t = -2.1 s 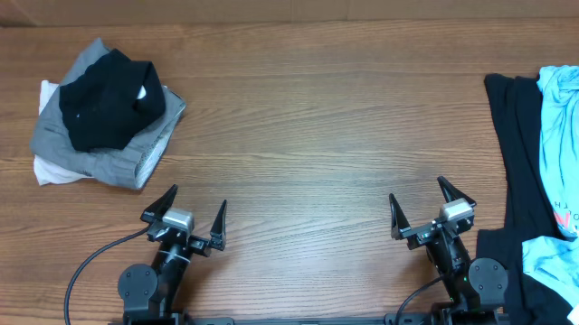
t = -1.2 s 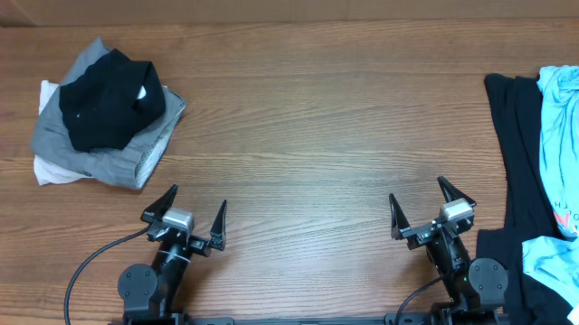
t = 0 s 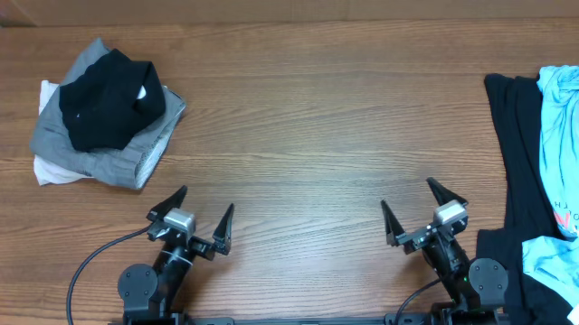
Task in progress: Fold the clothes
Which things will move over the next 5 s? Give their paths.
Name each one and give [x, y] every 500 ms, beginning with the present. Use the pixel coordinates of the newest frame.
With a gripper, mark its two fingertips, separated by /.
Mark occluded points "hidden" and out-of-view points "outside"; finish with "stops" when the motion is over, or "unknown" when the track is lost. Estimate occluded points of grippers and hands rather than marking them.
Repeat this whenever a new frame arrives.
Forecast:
light blue printed T-shirt: [561, 179] [561, 179] [561, 179] [561, 179] [561, 179] [561, 179] [561, 179] [561, 179] [561, 179] [561, 175] [561, 166]
robot's left gripper: [187, 188]/[232, 206] [202, 189]/[242, 212] [178, 180]/[226, 194] [171, 155]/[219, 156] [181, 164]/[226, 164] [181, 166]/[226, 166] stops
robot's right gripper: [380, 203]/[424, 180] [371, 216]/[408, 182] [385, 189]/[423, 168] [374, 158]/[409, 149] [452, 125]/[489, 152] [558, 169]/[574, 212] [574, 209]/outside [564, 216]/[577, 261] [569, 234]/[577, 258] [557, 235]/[564, 258] [559, 172]/[559, 172]

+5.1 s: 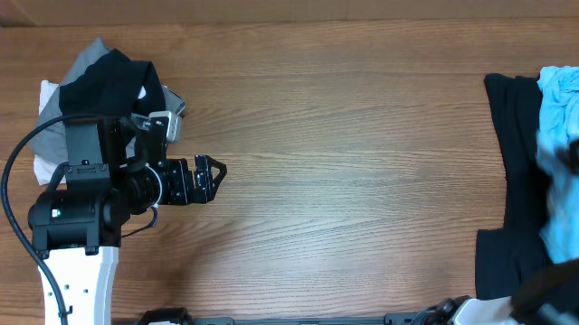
light blue printed T-shirt: [561, 164] [439, 144] [421, 149] [421, 149] [410, 146] [382, 151] [346, 162] [329, 171] [381, 166] [406, 164] [394, 166]
long black garment: [525, 199] [509, 200] [508, 200] [508, 200] [508, 200] [504, 204] [498, 209] [498, 214] [528, 216] [546, 219] [546, 220]
robot's left gripper: [182, 169]/[226, 169] [182, 169]/[226, 169] [181, 172]/[226, 172] [180, 165]/[226, 166] [180, 165]/[226, 166] [180, 165]/[226, 166] [181, 170]/[226, 171] [214, 168]/[254, 170] [247, 178]/[277, 181] [266, 173]/[296, 178] [268, 178]/[295, 182]
robot's right gripper: [547, 137]/[547, 138] [380, 110]/[386, 113] [350, 120]/[387, 129] [388, 160]/[422, 178] [368, 176]/[368, 176] [251, 188]/[263, 192] [333, 163]/[353, 179] [420, 157]/[435, 174] [479, 157]/[479, 157] [533, 149]/[540, 172] [461, 116]/[463, 119]

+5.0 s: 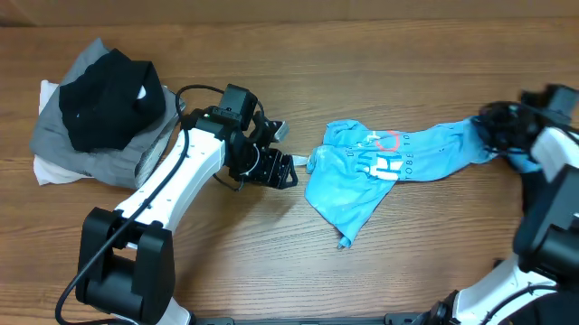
light blue printed T-shirt: [394, 166] [394, 157] [394, 151] [395, 151] [395, 151] [395, 151] [395, 151] [390, 151] [385, 151] [358, 151] [340, 145]
long black garment: [546, 221] [546, 210] [547, 204] [553, 206] [560, 236] [555, 242] stops
robot's left gripper: [269, 177]/[296, 181] [258, 181]/[286, 183] [259, 178]/[287, 180] [258, 179]/[287, 181] [257, 180]/[287, 182] [254, 162]/[292, 164] [252, 158]/[289, 162] [297, 182]/[329, 199] [294, 195]/[303, 200] [254, 162]/[255, 162] [220, 165]/[239, 166]
robot's right gripper: [470, 120]/[472, 124] [404, 102]/[418, 116] [504, 143]/[506, 146] [532, 158]/[533, 160] [564, 141]/[568, 162] [473, 122]/[484, 145] [415, 154]/[426, 162] [390, 123]/[407, 137] [402, 136]/[423, 152] [404, 137]/[427, 153] [403, 136]/[429, 154]

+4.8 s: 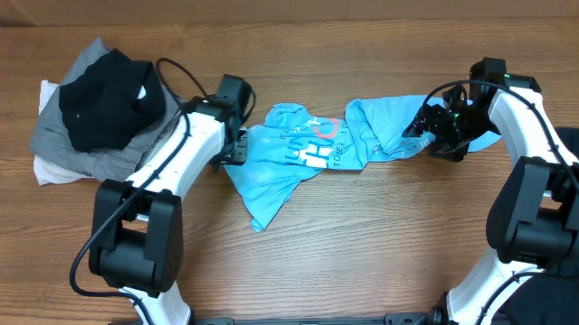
robot's left gripper: [210, 156]/[230, 157] [262, 183]/[281, 191] [268, 203]/[268, 203] [255, 159]/[259, 161] [227, 175]/[234, 177] [278, 185]/[291, 195] [271, 183]/[285, 195] [273, 191]/[285, 201] [270, 184]/[283, 194] [279, 186]/[281, 187] [259, 190]/[259, 191]
robot's right gripper: [403, 137]/[428, 154] [404, 136]/[429, 153] [404, 136]/[430, 153] [404, 135]/[430, 152] [404, 135]/[430, 153] [404, 135]/[430, 152] [404, 135]/[430, 152] [404, 135]/[430, 152] [404, 136]/[430, 153] [404, 136]/[430, 153] [418, 138]/[441, 156]

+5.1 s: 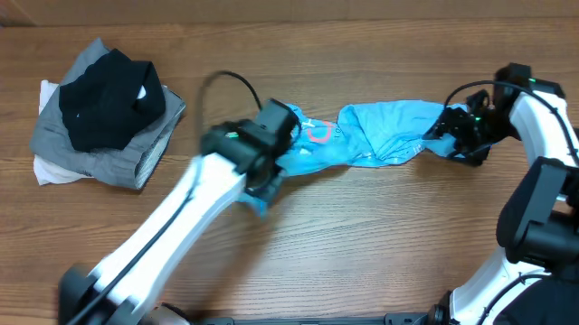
light blue printed T-shirt: [348, 142] [348, 155] [348, 154] [356, 152] [369, 154] [364, 160] [364, 161] [364, 164] stops
robot's left gripper: [254, 178]/[254, 178] [230, 162]/[230, 162] [226, 162]/[227, 162] [213, 167]/[213, 167] [210, 166]/[210, 166] [209, 166]/[209, 166] [209, 165]/[209, 165] [207, 165]/[207, 165] [197, 171]/[198, 171] [196, 166]/[196, 166] [200, 159]/[200, 159]
robot's right gripper: [424, 139]/[447, 158] [393, 136]/[419, 152] [375, 164]/[387, 171] [437, 119]/[437, 119] [472, 84]/[494, 107] [413, 149]/[430, 162] [401, 160]/[414, 170] [431, 162]/[431, 163] [462, 137]/[462, 138] [501, 133]/[501, 133] [446, 113]/[449, 115]

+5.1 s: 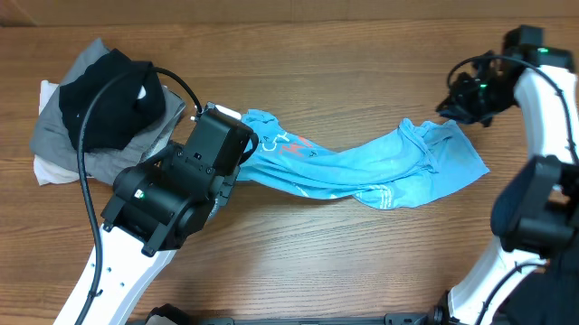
light blue printed T-shirt: [364, 167] [364, 167] [364, 167] [364, 167] [363, 166] [362, 163] [360, 161] [357, 165] [353, 172] stops
robot's left gripper: [201, 159]/[201, 159] [205, 155]/[205, 155] [205, 156]/[205, 156] [205, 156]/[205, 156] [205, 156]/[205, 156] [193, 160]/[193, 160] [166, 160]/[166, 160] [176, 155]/[176, 155] [194, 162]/[194, 162] [198, 161]/[198, 161] [199, 159]/[199, 159]
robot's right gripper: [434, 111]/[440, 115] [423, 135]/[436, 145] [417, 151]/[428, 157] [420, 152]/[429, 156] [424, 160]/[424, 160] [473, 108]/[473, 108] [503, 117]/[503, 117] [475, 123]/[476, 124] [434, 140]/[439, 143] [428, 158]/[443, 168] [424, 168]/[434, 178]

